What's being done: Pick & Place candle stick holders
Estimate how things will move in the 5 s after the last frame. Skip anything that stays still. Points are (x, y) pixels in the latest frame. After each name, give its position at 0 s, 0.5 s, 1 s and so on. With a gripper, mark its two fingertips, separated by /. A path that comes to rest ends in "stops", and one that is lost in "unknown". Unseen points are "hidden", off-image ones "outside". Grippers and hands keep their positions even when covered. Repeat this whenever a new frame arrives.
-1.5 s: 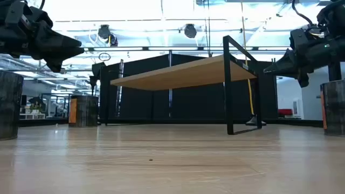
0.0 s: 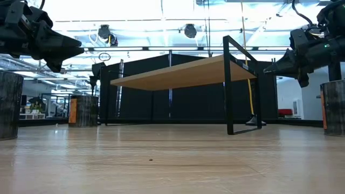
robot's left gripper: (84, 50)/(81, 44) (84, 50)/(81, 44) (84, 50)/(81, 44) (85, 50)/(83, 44) (85, 32)/(81, 24) (85, 33)/(82, 26) (86, 35)/(83, 28) stops
robot's right gripper: (264, 72)/(264, 72) (264, 72)/(264, 72) (264, 72)/(264, 72) (264, 72)/(264, 72) (262, 63)/(262, 63) (261, 52)/(261, 53) (262, 48)/(262, 49) (256, 32)/(256, 32) (254, 36)/(254, 36) (249, 52)/(252, 53) (251, 67)/(258, 69)

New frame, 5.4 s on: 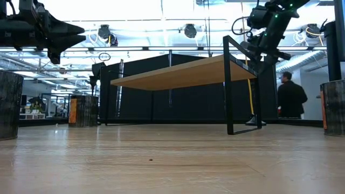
black candlestick holder: (255, 100) (255, 100) (255, 100) (253, 100) (252, 100) (252, 100) (251, 97) (250, 96) (247, 87) (232, 64) (212, 45)
robot's left gripper: (86, 37)/(84, 30) (86, 37)/(84, 30) (86, 39)/(84, 32) (86, 39)/(84, 32) (86, 39)/(84, 32) (86, 39)/(84, 32) (86, 39)/(84, 32) (86, 38)/(84, 30) (86, 39)/(85, 32) (86, 41)/(86, 35) (84, 27)/(83, 20)
robot's right gripper: (251, 73)/(259, 75) (253, 77)/(261, 78) (252, 82)/(260, 84) (252, 84)/(255, 84) (253, 84)/(254, 84) (253, 83)/(253, 83) (253, 80)/(253, 80) (251, 79)/(251, 79) (251, 68)/(251, 68) (244, 45)/(244, 45) (228, 24)/(228, 24)

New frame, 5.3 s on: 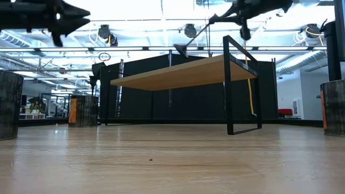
black candlestick holder: (197, 36) (183, 30) (180, 24) (178, 20) (179, 23) (180, 28) (172, 30) (154, 12) (151, 11) (154, 16) (161, 18)
robot's left gripper: (92, 18)/(92, 11) outside outside outside (192, 6)/outside (195, 12)/(199, 3) (203, 22)/(205, 17) (196, 5)/(197, 3) (186, 19)/(188, 18) (191, 8)/(193, 5) (196, 4)/(198, 1)
robot's right gripper: (216, 19)/(216, 19) (205, 12)/(205, 12) (203, 7)/(203, 7) (204, 2)/(204, 2) (205, 1)/(205, 1) (202, 3)/(202, 3) (195, 4)/(195, 4) outside (200, 2)/(200, 2) (210, 21)/(210, 21) (224, 32)/(224, 32)

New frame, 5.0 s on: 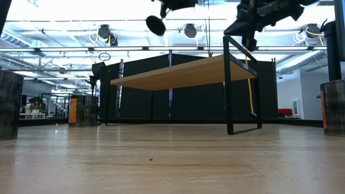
black candlestick holder: (161, 18) (160, 29) (159, 39) (158, 48) (159, 53) (160, 56) (160, 56) (160, 56) (160, 55) (160, 55) (160, 58)
robot's left gripper: (196, 4)/(198, 1) (184, 16)/(186, 14) (172, 27)/(174, 25) (170, 35)/(172, 33) (172, 41)/(174, 40) (173, 46)/(175, 44) (173, 47)/(176, 44) (173, 48)/(177, 44) (175, 52)/(180, 48) (168, 56)/(173, 52) (163, 60)/(169, 57)
robot's right gripper: (224, 32)/(224, 32) (230, 27)/(230, 27) stops

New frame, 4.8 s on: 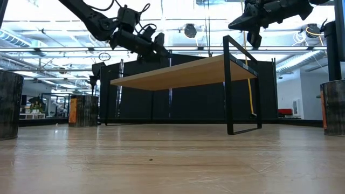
robot's left gripper: (167, 59)/(173, 55) (160, 57)/(165, 54) (152, 58)/(158, 55) (140, 48)/(146, 44) (115, 52)/(121, 47) (102, 57)/(110, 53) (103, 50)/(112, 45) (99, 32)/(108, 29) (95, 50)/(105, 46) (87, 63)/(98, 61) (85, 72)/(96, 71)

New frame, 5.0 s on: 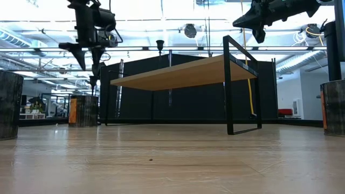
black candlestick holder: (92, 101) (92, 101) (92, 101) (92, 101) (92, 101) (92, 101) (92, 100) (92, 100) (84, 90) (82, 77) (90, 65)
robot's left gripper: (85, 72)/(96, 71) (81, 73)/(93, 73) (82, 73)/(93, 73) (83, 80)/(94, 81) (84, 86)/(95, 87) (90, 87)/(92, 87) (91, 87)/(92, 87) (90, 84)/(91, 84) (83, 74)/(84, 74) (80, 63)/(81, 63) (78, 54)/(79, 54)

